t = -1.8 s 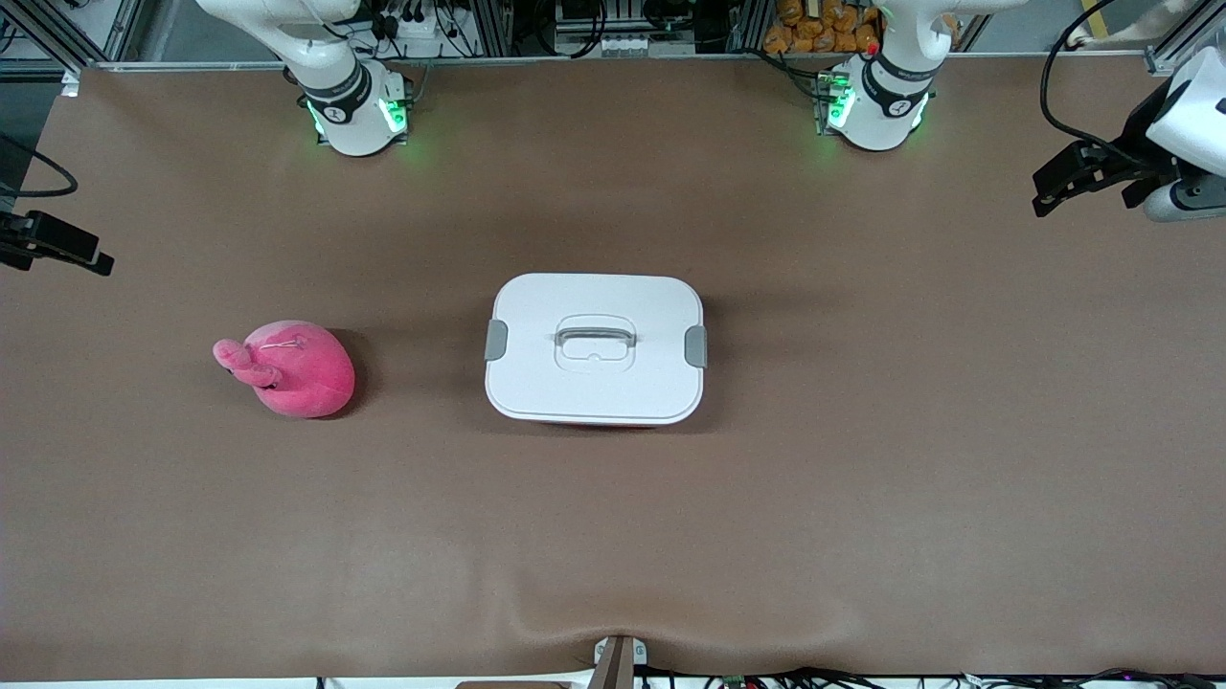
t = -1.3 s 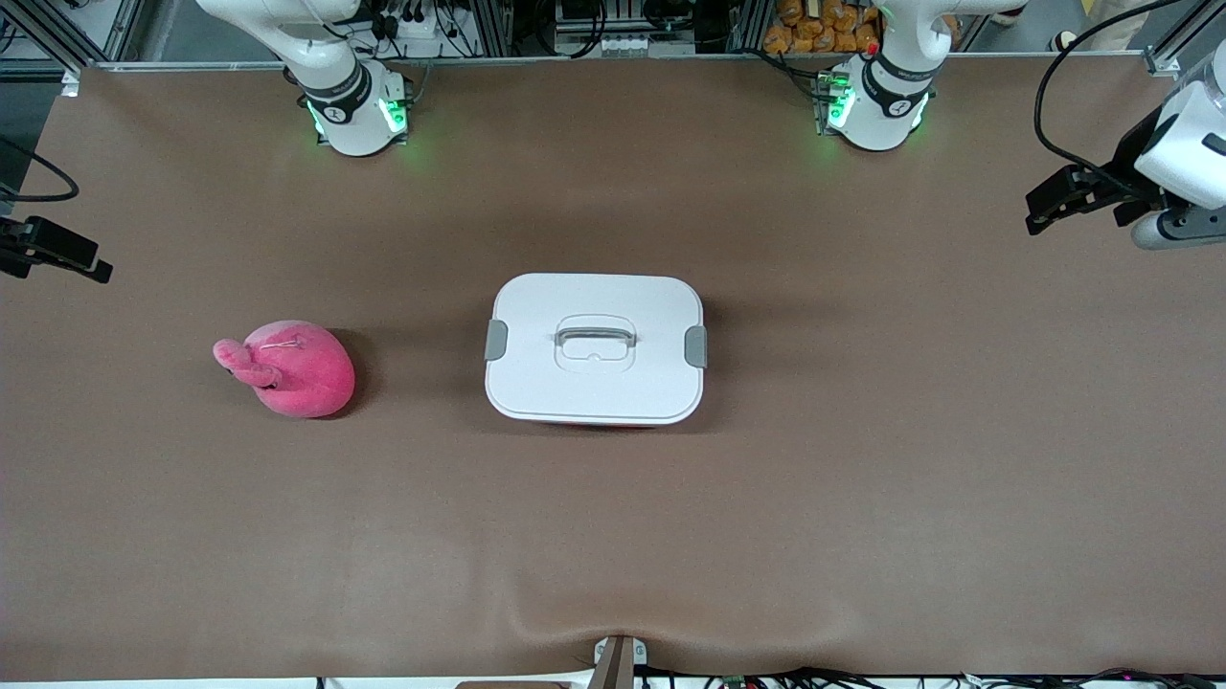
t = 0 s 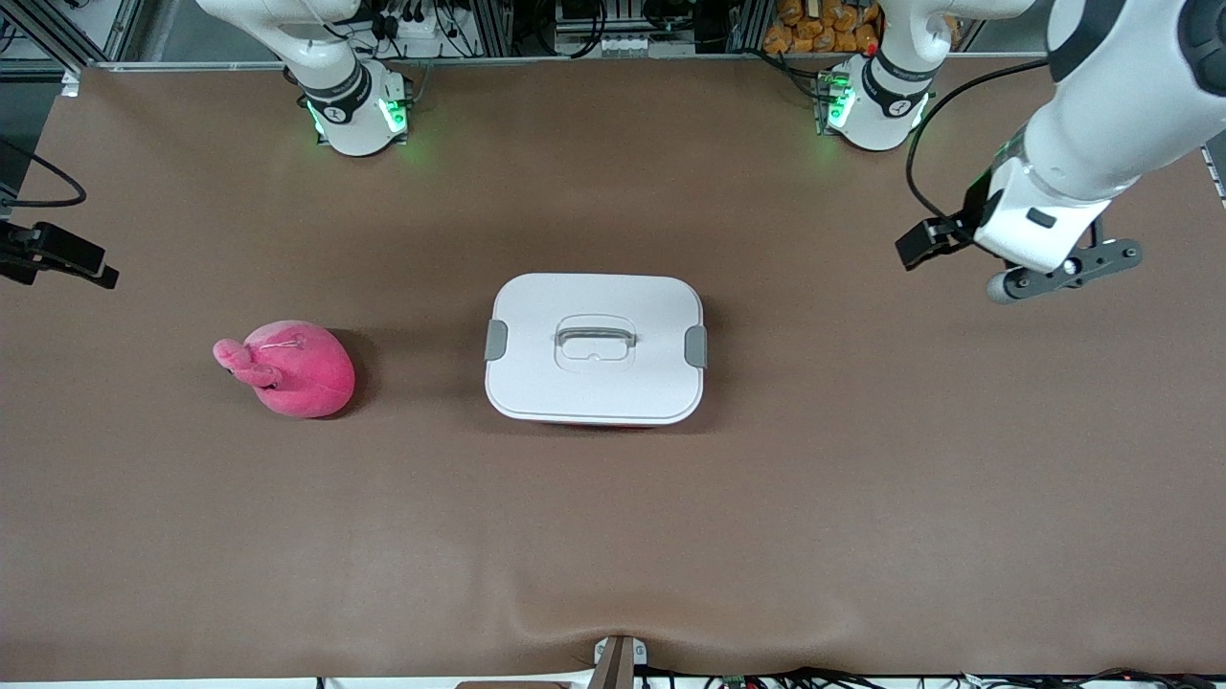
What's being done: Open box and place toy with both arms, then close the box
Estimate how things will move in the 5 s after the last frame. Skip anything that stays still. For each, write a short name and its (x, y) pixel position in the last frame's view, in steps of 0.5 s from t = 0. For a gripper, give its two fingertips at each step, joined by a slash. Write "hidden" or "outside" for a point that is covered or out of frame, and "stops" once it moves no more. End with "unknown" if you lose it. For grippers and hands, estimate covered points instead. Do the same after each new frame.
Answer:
pink plush toy: (293, 367) (293, 367) (293, 367) (293, 367) (293, 367) (293, 367) (293, 367) (293, 367) (288, 370) (279, 375) (270, 380)
robot's left gripper: (908, 263)/(978, 243) (855, 275)/(923, 253) (784, 299)/(844, 269) (712, 341)/(769, 311) (658, 347)/(711, 316) (659, 348)/(710, 315) (656, 356)/(697, 312) (641, 341)/(661, 285) (661, 339)/(679, 283) (649, 332)/(664, 277) (629, 343)/(638, 289)
robot's right gripper: (36, 277)/(112, 281) (36, 277)/(112, 281) (79, 282)/(151, 284) (120, 284)/(188, 283) (151, 318)/(215, 303) (190, 379)/(239, 337) (236, 399)/(270, 349) (242, 398)/(272, 347) (250, 395)/(268, 361) (258, 382)/(262, 374) (234, 378)/(238, 372)

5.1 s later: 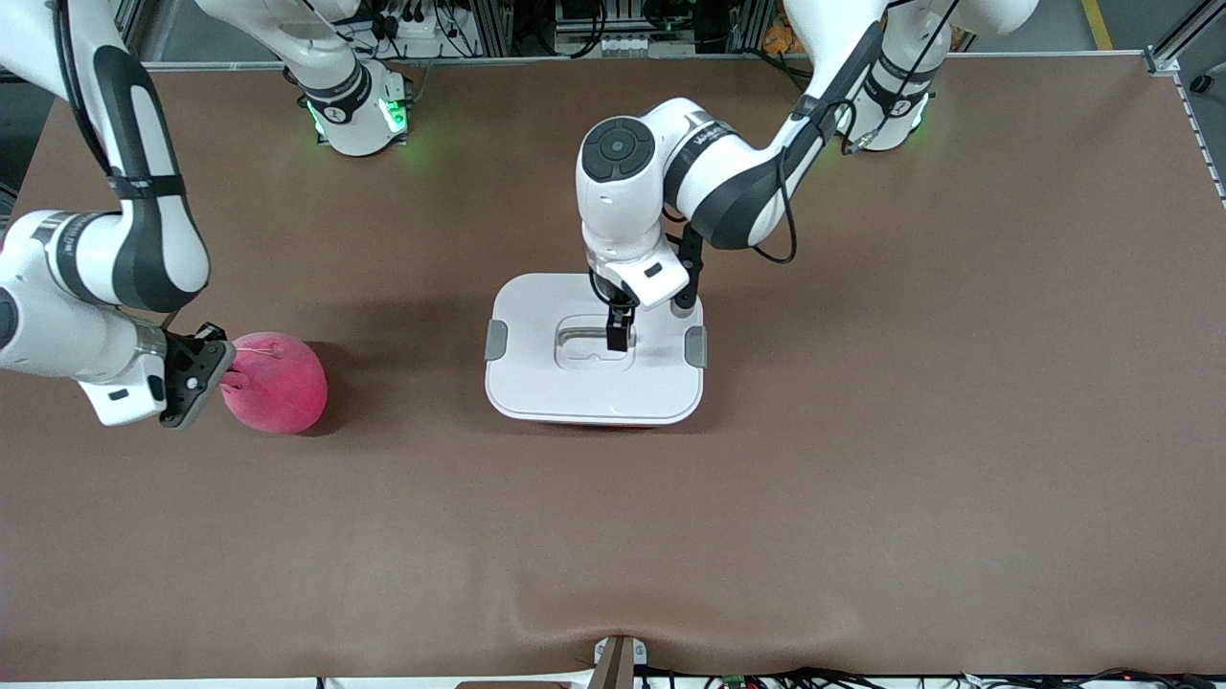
pink plush toy: (268, 381) (251, 381) (249, 378) (242, 377) (248, 371) (261, 364) (273, 357) (291, 353) (351, 347) (450, 335) (500, 332)
white box lid with grey handle: (596, 348) (596, 348) (596, 348) (596, 348) (595, 352) (594, 356) (594, 358) (598, 359) (635, 354) (697, 346) (764, 338)
robot's left gripper: (621, 344)/(629, 291) (607, 347)/(613, 297) (605, 352)/(608, 303) (597, 356)/(599, 310) (593, 357)/(595, 321) (591, 343)/(592, 340) (592, 344)/(592, 340) (593, 346)/(593, 342) (634, 336)/(634, 332) (697, 331)/(698, 327) (776, 327)/(778, 323)
robot's right gripper: (226, 378)/(230, 372) (207, 373)/(211, 367) (201, 366)/(207, 361) (191, 365)/(198, 362) (182, 365)/(189, 362) (204, 351)/(210, 349) (217, 342)/(222, 340) (239, 336)/(243, 333) (293, 333)/(298, 329) (426, 315)/(432, 312) (467, 320)/(473, 316)

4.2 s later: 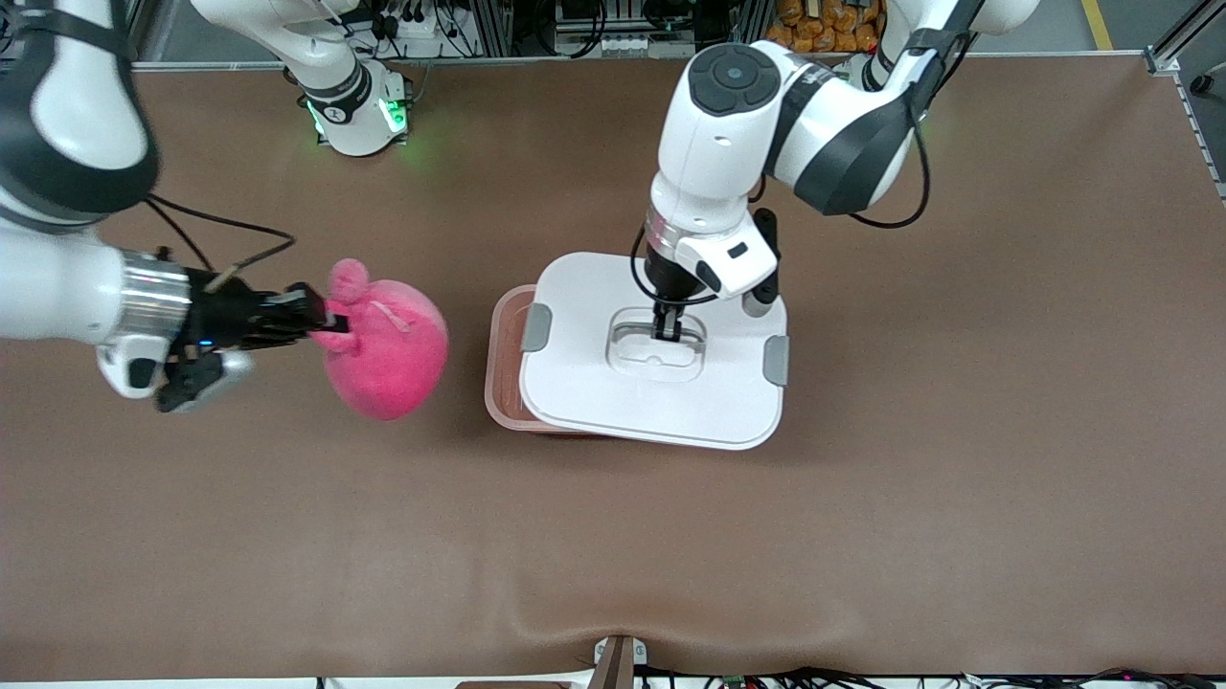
pink plush toy: (381, 344) (494, 329) (504, 333) (531, 339) (535, 343) (544, 349) (552, 354) (559, 360) (574, 365) (598, 368) (607, 371)
white box lid with grey handle: (653, 350) (724, 343) (790, 335) (828, 322) (862, 325) (868, 327) (862, 327) (857, 327) (861, 323) (874, 314) (891, 315)
robot's left gripper: (658, 336)/(658, 331) (726, 331)/(727, 326) (798, 328)/(799, 323) (842, 316)/(844, 312) (875, 319)/(878, 315) (880, 321)/(882, 317) (875, 325)/(878, 320) (869, 324)/(872, 320) (871, 309)/(874, 305) (885, 304)/(887, 300) (910, 312)/(912, 308)
robot's right gripper: (344, 328)/(349, 325) (455, 316)/(461, 313) (474, 318)/(480, 315) (500, 323)/(507, 320) (510, 327)/(517, 323) (522, 333)/(529, 329) (529, 335)/(535, 332) (537, 337)/(543, 334) (573, 349)/(579, 345) (618, 357)/(627, 351) (635, 365)/(653, 353)

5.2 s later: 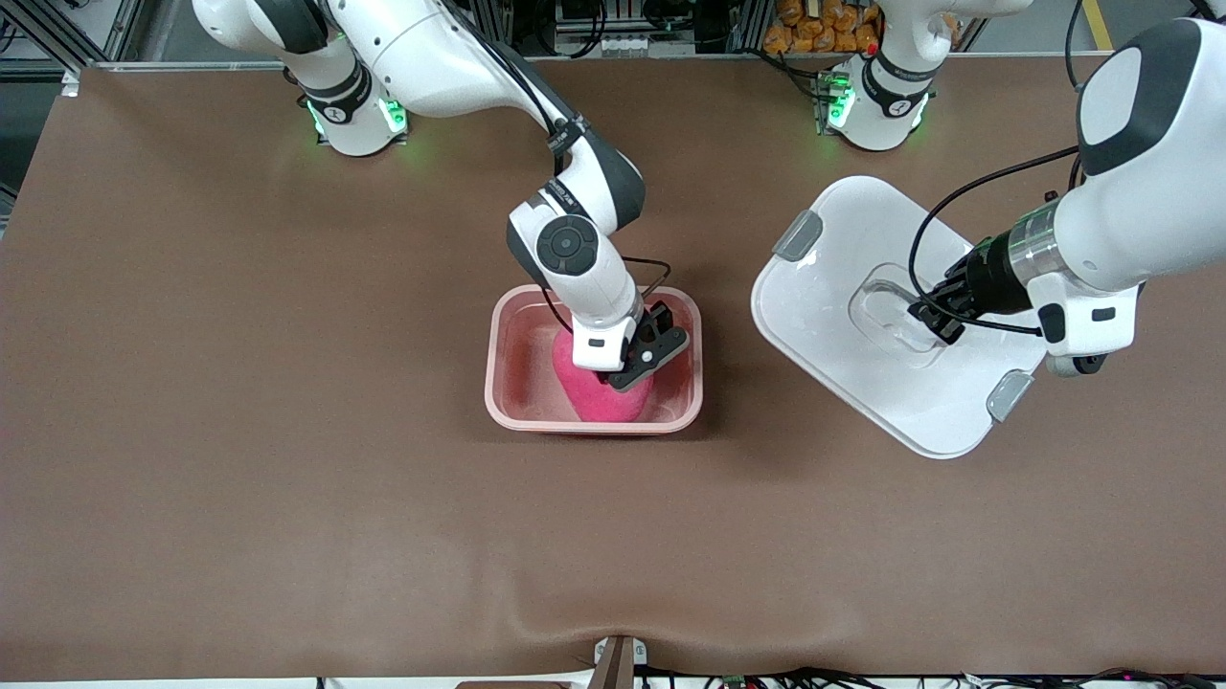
white box lid with grey handle: (898, 318) (895, 312) (884, 309) (876, 308) (852, 307) (764, 308) (693, 330) (635, 347) (606, 353) (596, 356) (594, 359)
robot's left gripper: (914, 313)/(917, 309) (909, 307)/(912, 303) (903, 305)/(906, 301) (891, 305)/(894, 301) (880, 305)/(882, 300) (777, 303)/(779, 299) (693, 323)/(694, 319) (633, 337)/(634, 332) (606, 341)/(606, 337) (596, 344)/(596, 340) (592, 346)/(592, 342)
robot's right gripper: (630, 370)/(658, 349) (621, 375)/(665, 344) (642, 366)/(689, 338) (658, 363)/(707, 339) (532, 405)/(582, 390) (329, 382)/(381, 365) (150, 321)/(217, 311) (89, 278)/(162, 269) (94, 280)/(167, 270) (85, 264)/(158, 255) (86, 246)/(158, 241)

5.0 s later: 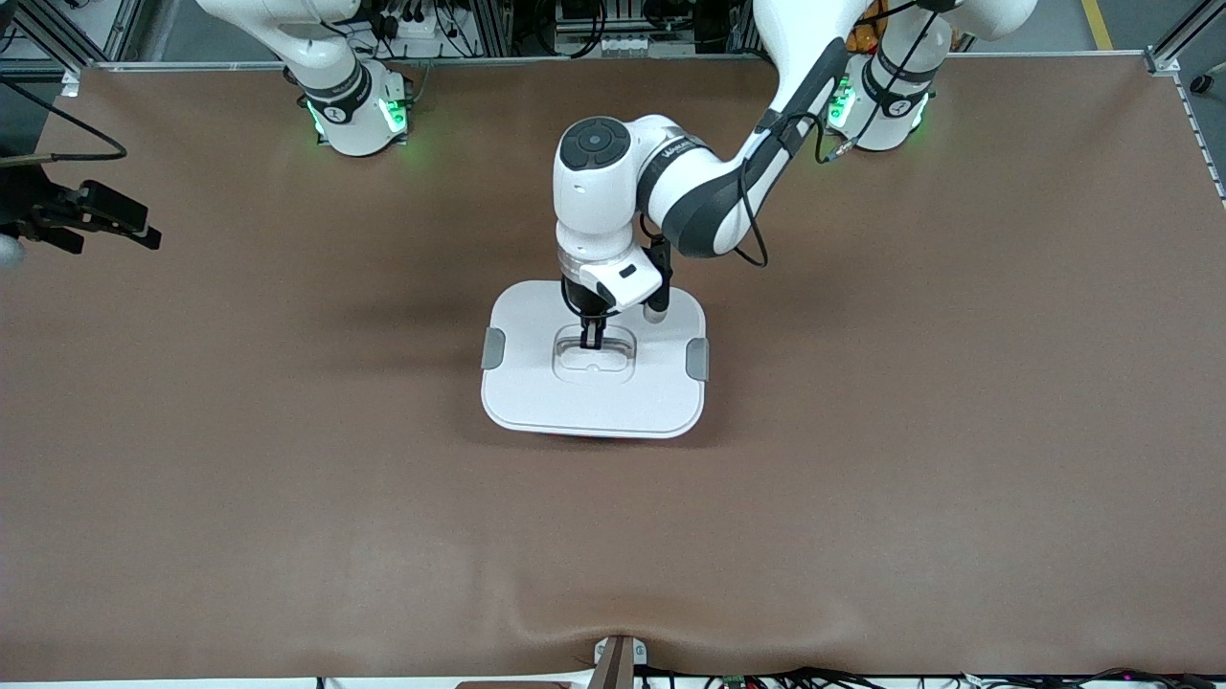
robot's left gripper: (592, 346)/(592, 343) (592, 348)/(593, 344) (593, 348)/(593, 345) (594, 350)/(595, 346) (593, 349)/(593, 345) (589, 344)/(589, 341) (590, 345)/(590, 342) (594, 354)/(596, 338) (599, 354)/(600, 344) (598, 368)/(600, 328) (611, 353)/(621, 303)
robot's right gripper: (84, 246)/(156, 242) (85, 247)/(157, 242) (75, 246)/(149, 242) (44, 231)/(123, 229) (39, 229)/(118, 230) (39, 230)/(118, 233) (50, 231)/(129, 232) stops

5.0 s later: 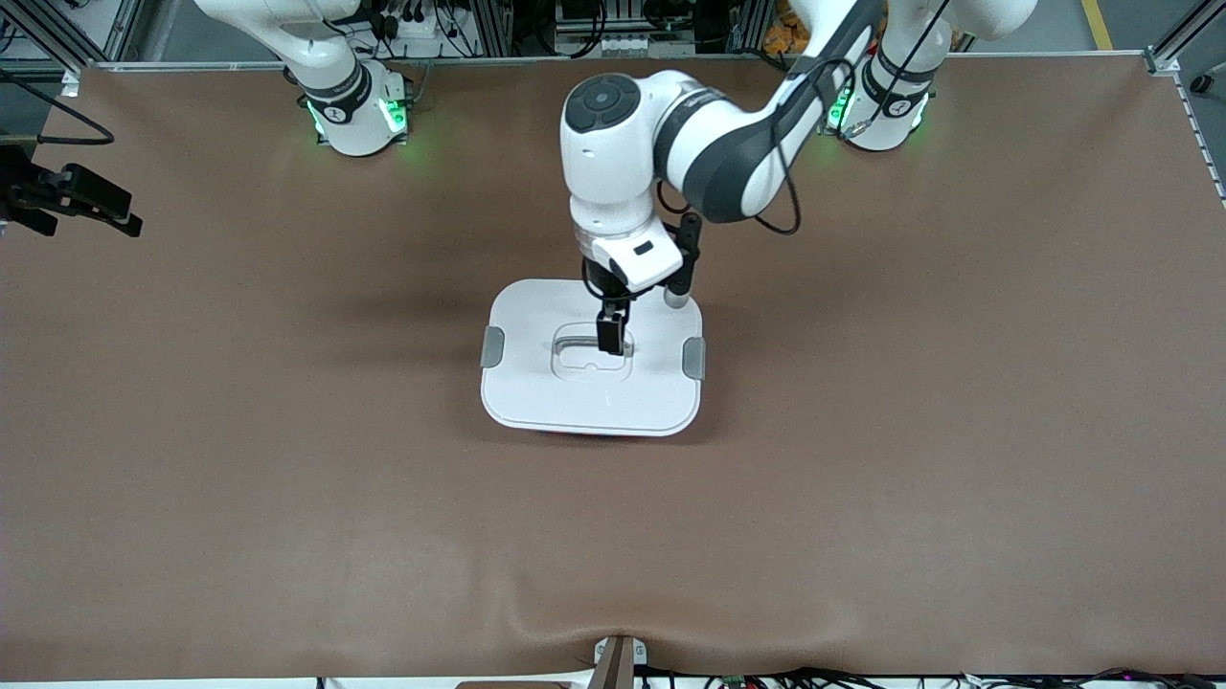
robot's left gripper: (615, 352)/(628, 301) (720, 356)/(744, 297) (833, 339)/(882, 289) (946, 307)/(1017, 277) (1009, 258)/(1085, 245) (993, 220)/(1069, 210) (1008, 204)/(1087, 196) (1016, 213)/(1096, 206) (1024, 218)/(1108, 214) stops

